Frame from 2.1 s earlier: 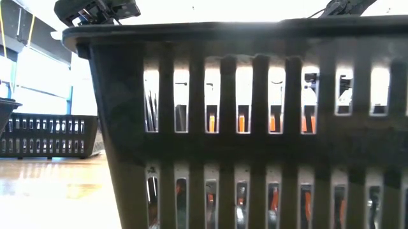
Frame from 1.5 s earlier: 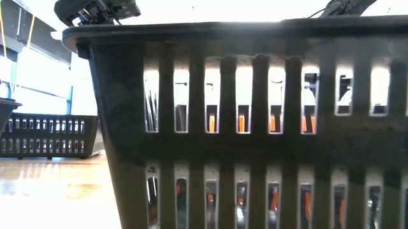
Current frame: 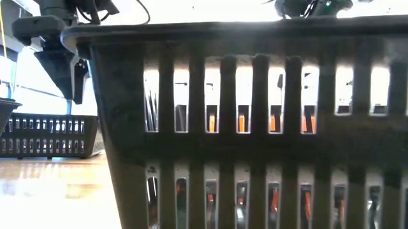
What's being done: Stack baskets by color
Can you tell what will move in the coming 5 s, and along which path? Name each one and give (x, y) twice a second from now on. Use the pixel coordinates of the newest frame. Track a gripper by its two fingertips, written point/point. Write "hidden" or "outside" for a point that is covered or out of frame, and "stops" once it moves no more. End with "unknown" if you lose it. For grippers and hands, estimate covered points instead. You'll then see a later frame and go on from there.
black slotted basket: (50, 135) (50, 135) (50, 135) (49, 132) (41, 101) (27, 38) (10, 26) (3, 18) (5, 28) (8, 61) (9, 99)
black slotted basket: (6, 116) (6, 116) (6, 116) (6, 116) (6, 116) (6, 116) (6, 116) (6, 116) (6, 116) (7, 120) (9, 128)
left gripper: (69, 100)/(78, 104) (66, 114)/(77, 117) (64, 130)/(74, 132) (67, 128)/(72, 129) (49, 94)/(54, 95) (16, 27)/(21, 28) outside outside outside outside outside

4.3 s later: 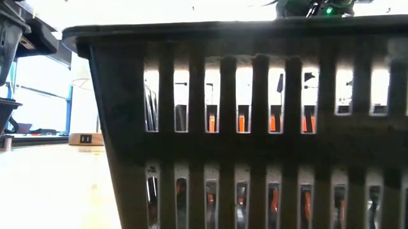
black slotted basket: (8, 46) (9, 84) (8, 108) (8, 116) stops
black slotted basket: (6, 116) (8, 125) stops
orange slotted basket: (271, 159) (271, 159) (271, 159) (271, 159) (271, 159) (271, 159) (271, 159) (271, 159) (271, 159) (271, 159) (264, 135)
left gripper: outside outside outside outside (51, 46)/(72, 61) (80, 54)/(96, 66) (102, 64)/(117, 67) (105, 67)/(120, 69) stops
right gripper: (279, 92)/(297, 90) (279, 92)/(297, 90) (274, 87)/(292, 85) (270, 79)/(288, 78) (269, 73)/(289, 72) (268, 72)/(291, 72) (270, 93)/(295, 92) (275, 125)/(302, 125) (286, 135)/(300, 135) (290, 136)/(297, 136) (288, 109)/(295, 109)

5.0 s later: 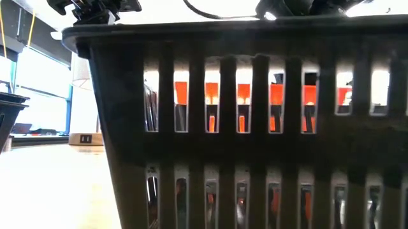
orange slotted basket: (264, 135) (220, 65) (201, 48) (200, 60) (201, 99) (204, 120) hidden hidden hidden hidden hidden
left gripper: (105, 67)/(120, 69) (105, 67)/(120, 69) (106, 67)/(121, 69) (106, 67)/(122, 69) (106, 67)/(122, 69) (106, 67)/(122, 69) (106, 67)/(122, 69) (106, 67)/(122, 69) (106, 67)/(122, 69) (121, 66)/(136, 68) (146, 65)/(159, 65)
right gripper: (288, 109)/(295, 109) (261, 64)/(267, 64) (234, 48)/(239, 48) (225, 58)/(230, 58) (226, 94)/(230, 95) (227, 112)/(231, 113) (226, 120)/(233, 121) (227, 104)/(237, 103) (225, 89)/(238, 90) (227, 78)/(241, 78) (230, 67)/(246, 68)

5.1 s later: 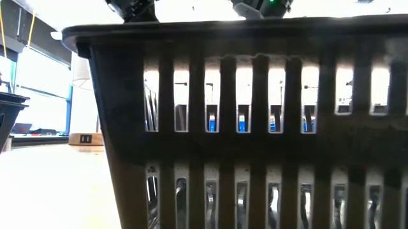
blue slotted basket: (223, 134) (223, 134) (223, 134) (223, 134) (223, 134) (223, 132) (220, 123) (218, 115) (215, 109) (212, 100) (212, 83)
left gripper: (150, 65)/(163, 65) (163, 84)/(175, 84) (176, 103)/(188, 102) (186, 120)/(198, 119) (188, 128)/(197, 127) (189, 126)/(194, 126) (187, 116)/(191, 116) (184, 106)/(188, 105) (182, 100)/(187, 99) (180, 89)/(184, 88) (177, 70)/(182, 69)
right gripper: (231, 65)/(247, 66) (231, 65)/(247, 66) (231, 65)/(247, 66) (231, 65)/(247, 66) (232, 65)/(248, 66) (236, 65)/(253, 66) (235, 65)/(253, 66) (234, 65)/(254, 66) (236, 65)/(255, 67) (242, 66)/(258, 66) (246, 64)/(258, 64)

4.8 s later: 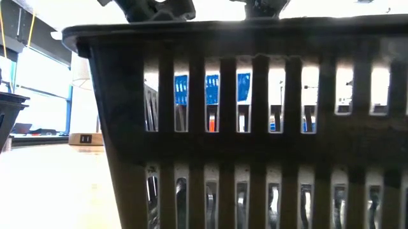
blue slotted basket: (212, 87) (213, 76) (214, 72) (215, 72) (225, 81) (240, 90) (249, 89) (254, 84) (260, 79) (272, 79) (286, 90)
left gripper: (177, 73)/(181, 73) (178, 65)/(183, 64) (180, 61)/(185, 61) (182, 62)/(186, 61) (183, 67)/(189, 65) (173, 78)/(184, 74) (160, 87)/(174, 84) (151, 89)/(166, 87) (143, 84)/(159, 83) (128, 76)/(143, 76) (119, 72)/(134, 72)
right gripper: (245, 65)/(259, 65) (247, 62)/(256, 62) (248, 61)/(255, 61) (250, 62)/(256, 62) (258, 68)/(263, 68) (270, 76)/(275, 76) (279, 77)/(284, 77) (284, 74)/(289, 74) (286, 71)/(291, 71) (294, 72)/(299, 72) (302, 80)/(307, 80)

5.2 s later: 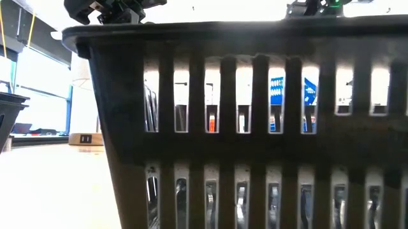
blue slotted basket: (291, 97) (295, 109) (297, 114) (298, 118) (298, 119) (297, 124) (296, 128) stops
left gripper: (119, 72)/(134, 72) (119, 72)/(134, 72) (119, 72)/(134, 72) (119, 72)/(134, 72) (119, 72)/(134, 72) (119, 72)/(134, 72) (119, 72)/(134, 72) (115, 72)/(130, 72) (105, 69)/(121, 70) (94, 59)/(111, 62) (76, 39)/(97, 46)
right gripper: (305, 85)/(310, 85) (302, 97)/(306, 97) (301, 102)/(305, 102) (300, 105)/(305, 105) (300, 106)/(305, 106) (297, 106)/(305, 106) (291, 98)/(304, 97) (288, 85)/(304, 84) (284, 66)/(302, 66) (283, 53)/(301, 53) (279, 43)/(297, 43)

